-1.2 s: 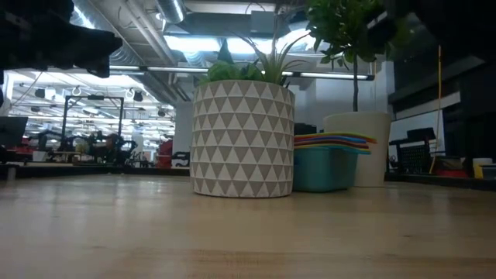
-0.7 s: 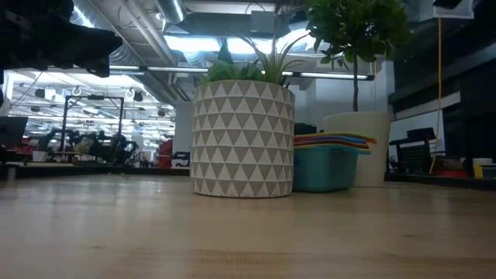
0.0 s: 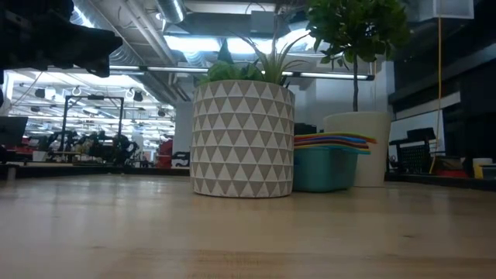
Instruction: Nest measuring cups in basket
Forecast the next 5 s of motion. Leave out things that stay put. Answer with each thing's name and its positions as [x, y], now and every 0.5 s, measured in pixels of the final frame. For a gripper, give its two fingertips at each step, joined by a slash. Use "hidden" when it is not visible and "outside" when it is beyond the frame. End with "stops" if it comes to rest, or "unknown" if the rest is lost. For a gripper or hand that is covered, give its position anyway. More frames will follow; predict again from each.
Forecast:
right gripper: outside [401, 12]/[394, 0] [402, 29]/[396, 7] [403, 41]/[398, 14] [404, 45]/[401, 19] [405, 49]/[406, 24] [394, 55]/[397, 35] [408, 79]/[390, 49] [384, 77]/[391, 57] stops

